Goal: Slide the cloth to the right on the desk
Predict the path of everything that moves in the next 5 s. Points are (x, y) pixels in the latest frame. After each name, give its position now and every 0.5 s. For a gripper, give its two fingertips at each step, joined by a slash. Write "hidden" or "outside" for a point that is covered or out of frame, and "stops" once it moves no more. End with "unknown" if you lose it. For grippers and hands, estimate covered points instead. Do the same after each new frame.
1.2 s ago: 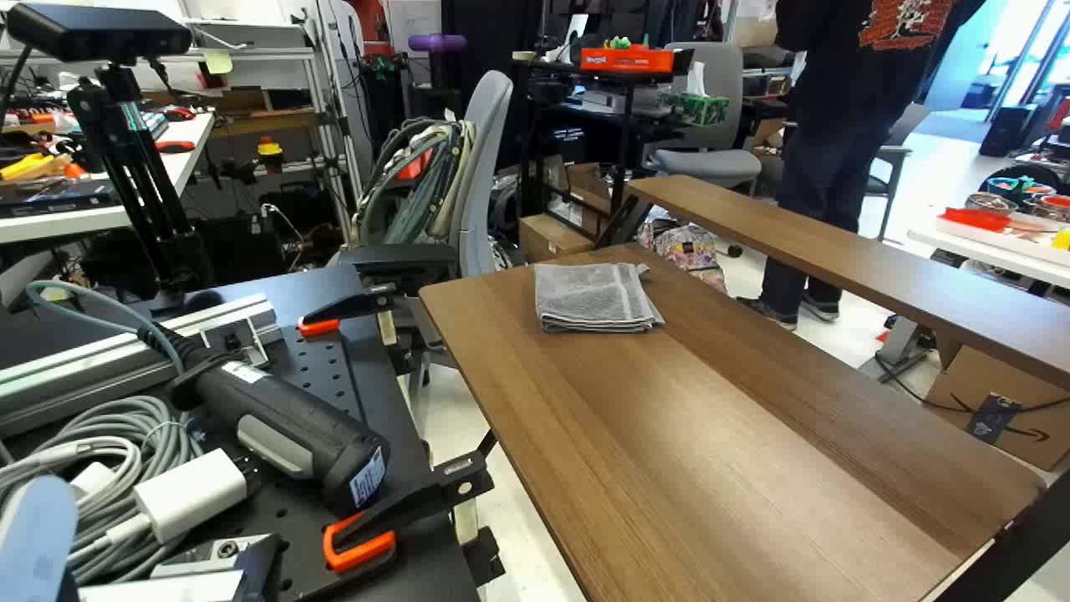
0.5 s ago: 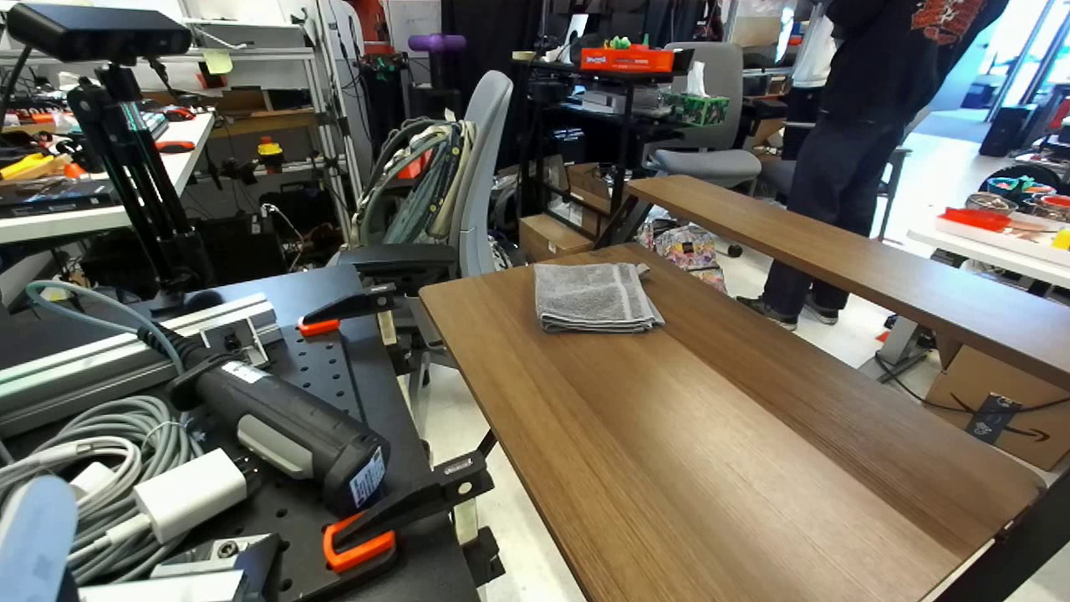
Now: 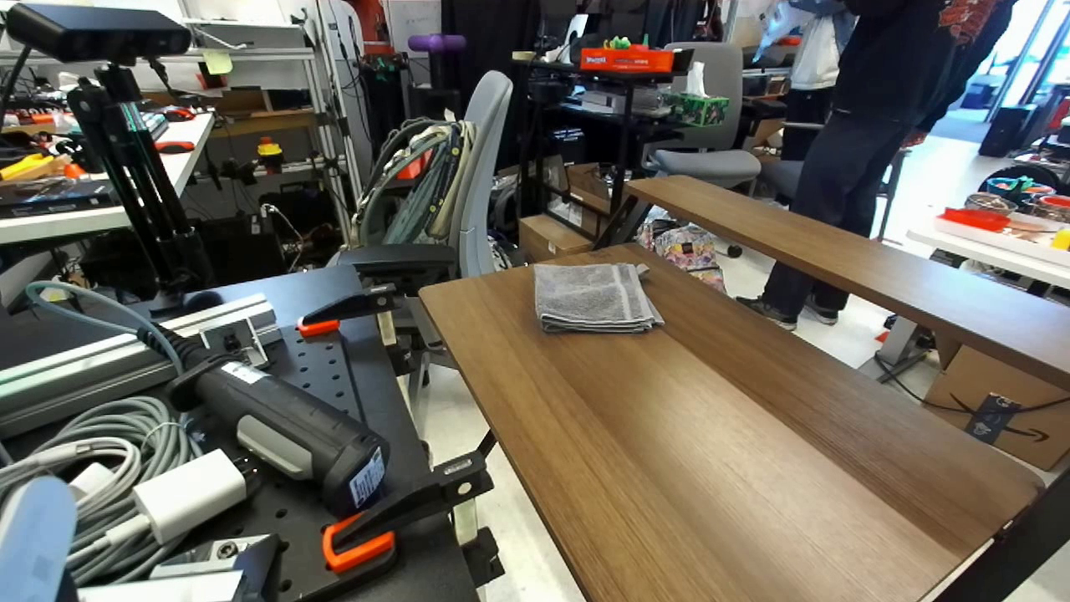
folded gray cloth: (595, 298) (595, 298) (595, 298) (595, 298) (595, 298) (596, 298) (610, 307) (635, 324) (684, 370) (712, 391) (712, 391)
gripper: outside/(566, 18) (568, 178)/(521, 170) (576, 247)/(539, 231) (588, 278)/(555, 261) (597, 298)/(568, 280) (611, 306)/(581, 287) (621, 313)/(591, 296) (651, 332)/(617, 314) (709, 382)/(666, 352) (752, 416)/(705, 376) (774, 387)/(718, 348)

